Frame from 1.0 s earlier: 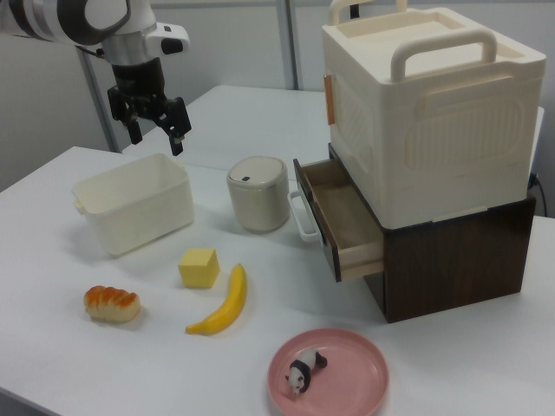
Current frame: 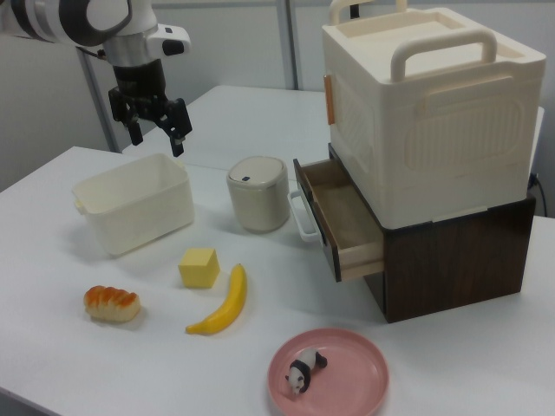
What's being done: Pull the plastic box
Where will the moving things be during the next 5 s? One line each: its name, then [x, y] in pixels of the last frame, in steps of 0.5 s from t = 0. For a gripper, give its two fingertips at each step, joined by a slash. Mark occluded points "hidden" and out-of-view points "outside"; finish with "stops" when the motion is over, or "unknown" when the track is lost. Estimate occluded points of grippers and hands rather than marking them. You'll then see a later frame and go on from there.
gripper: [178, 154]/[141, 144] [178, 154]/[141, 144] [178, 154]/[141, 144] [178, 154]/[141, 144] [171, 152]/[133, 143] [150, 152]/[104, 156] [165, 156]/[125, 168] [158, 171]/[122, 185] [161, 185]/[128, 201] [161, 189]/[128, 207] [159, 196]/[125, 215]

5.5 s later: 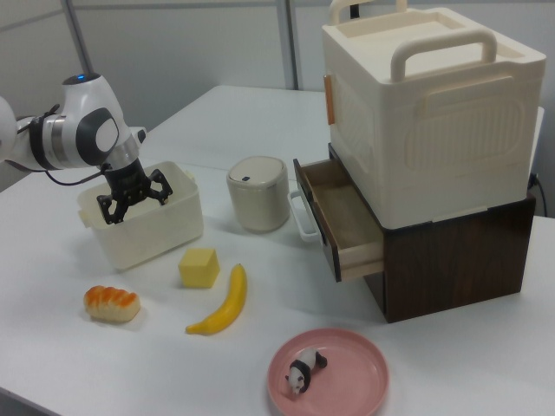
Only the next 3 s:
white plastic box: [142, 215] [146, 221] [148, 225] stops
gripper: [164, 213]/[129, 231] [168, 222]/[131, 239] [167, 207]/[128, 221] [161, 162]/[123, 162] [183, 150]/[151, 144] [197, 154]/[162, 147] [190, 152]/[150, 147]

